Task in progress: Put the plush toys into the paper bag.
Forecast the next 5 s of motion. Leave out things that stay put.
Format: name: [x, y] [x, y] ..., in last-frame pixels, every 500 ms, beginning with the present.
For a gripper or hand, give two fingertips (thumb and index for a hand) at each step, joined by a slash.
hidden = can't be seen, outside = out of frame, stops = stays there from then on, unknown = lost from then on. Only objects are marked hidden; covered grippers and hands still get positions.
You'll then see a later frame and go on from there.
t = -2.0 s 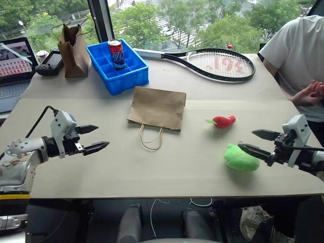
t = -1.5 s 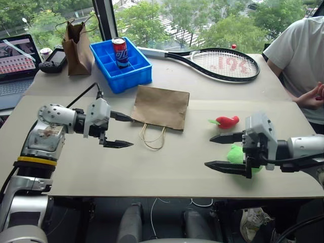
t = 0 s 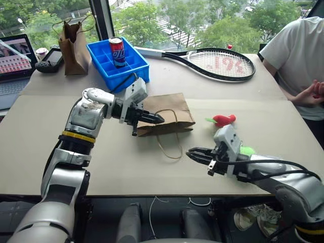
brown paper bag: [165, 115] [166, 120] [162, 117] [158, 117] [155, 124] [154, 123] [158, 126] [160, 131] [162, 132] [162, 133] [156, 128]
green plush toy: [241, 158] [241, 158] [240, 157] [240, 156] [240, 156] [241, 157] [241, 157] [240, 156] [231, 152] [179, 148] [165, 140]
left gripper: [164, 119]/[164, 121] [171, 117]/[171, 119] [173, 78]/[173, 79] [175, 70]/[175, 72] [181, 84]/[181, 86] [178, 100]/[178, 102] [185, 110]/[185, 112] [188, 121]/[188, 122] [190, 127]/[189, 130] [196, 128]/[195, 130] [191, 121]/[191, 123]
right gripper: [188, 150]/[186, 153] [176, 134]/[174, 137] [172, 135]/[170, 137] [171, 136]/[169, 138] [171, 136]/[169, 138] [193, 117]/[188, 120] [236, 111]/[218, 116] [251, 152]/[237, 161] [236, 150]/[233, 154] [183, 144]/[181, 149] [164, 138]/[161, 143]

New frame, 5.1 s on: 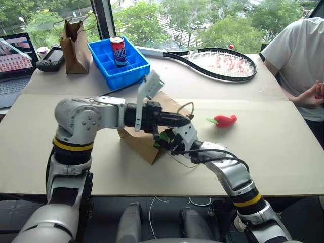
brown paper bag: [155, 128] [155, 132] [153, 130] [149, 127] [138, 131] [126, 135] [136, 135] [137, 135] [137, 135] [135, 135] [137, 131]
green plush toy: [162, 138] [160, 139] [158, 137] [154, 134] hidden hidden hidden hidden hidden hidden hidden
red plush toy: [223, 121] [222, 120] [221, 121] [212, 125] hidden hidden [160, 140] [160, 142] [160, 142] [158, 142] [157, 137]
left gripper: [190, 120]/[190, 122] [195, 124]/[195, 126] [187, 113]/[187, 114] [179, 102]/[179, 103] [179, 100]/[179, 102] [179, 99]/[179, 101] [174, 96]/[174, 98] [174, 102]/[174, 104] [174, 103]/[174, 104] [173, 103]/[173, 104] [168, 98]/[168, 100]
right gripper: [160, 137]/[157, 141] [186, 128]/[176, 145] [209, 125]/[200, 134] [210, 124]/[205, 128] [172, 125]/[169, 130] [135, 126]/[134, 132] [145, 124]/[142, 143] [179, 118]/[171, 139] [199, 150]/[190, 158] [189, 139]/[183, 142] [178, 120]/[176, 122]
hand on the left: [317, 81]/[322, 88] [315, 79]/[321, 87] [315, 79]/[321, 86] [312, 77]/[319, 85] [313, 78]/[320, 85] [314, 79]/[321, 86] [314, 79]/[321, 86] [314, 79]/[321, 86] [313, 78]/[320, 86] [311, 77]/[319, 85] [312, 76]/[319, 84]

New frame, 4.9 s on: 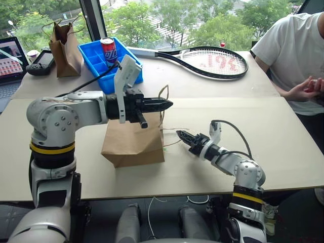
brown paper bag: [134, 135] [149, 115] [157, 112] [159, 120] [160, 120] [165, 120] [163, 120] [165, 120] [177, 120] [180, 131] [178, 140]
red plush toy: [157, 142] [157, 116] [155, 108] [159, 116] [160, 116] [164, 115] hidden hidden hidden hidden hidden
left gripper: [173, 103]/[173, 104] [148, 79]/[148, 81] [137, 70]/[137, 72] [140, 95]/[142, 100] [119, 112]/[126, 131] [142, 124]/[154, 141] [153, 117]/[169, 134] [155, 123]/[159, 128] [156, 110]/[157, 112] [146, 112]/[147, 119] [130, 112]/[131, 126]
right gripper: [178, 131]/[176, 132] [179, 78]/[177, 80] [177, 57]/[176, 59] [187, 93]/[184, 97] [206, 110]/[197, 120] [180, 127]/[179, 128] [160, 127]/[159, 128] [160, 128]/[159, 129] [217, 134]/[216, 135] [232, 140]/[231, 142] [239, 145]/[238, 147]
hand on the left: [311, 76]/[319, 84] [314, 76]/[321, 84] [314, 76]/[321, 84] [310, 74]/[318, 82] [311, 76]/[319, 84] [316, 78]/[321, 86] [313, 77]/[320, 85] [314, 78]/[321, 86] [320, 81]/[323, 89] [317, 79]/[322, 87] [314, 78]/[321, 86]
hand on the right: [319, 79]/[315, 89] [321, 80]/[317, 90] [321, 79]/[317, 89] [318, 78]/[310, 87] [318, 79]/[311, 89] [322, 82]/[317, 92] [319, 80]/[312, 90] [320, 81]/[313, 91] [323, 84]/[318, 94] [321, 82]/[315, 92] [320, 81]/[313, 91]

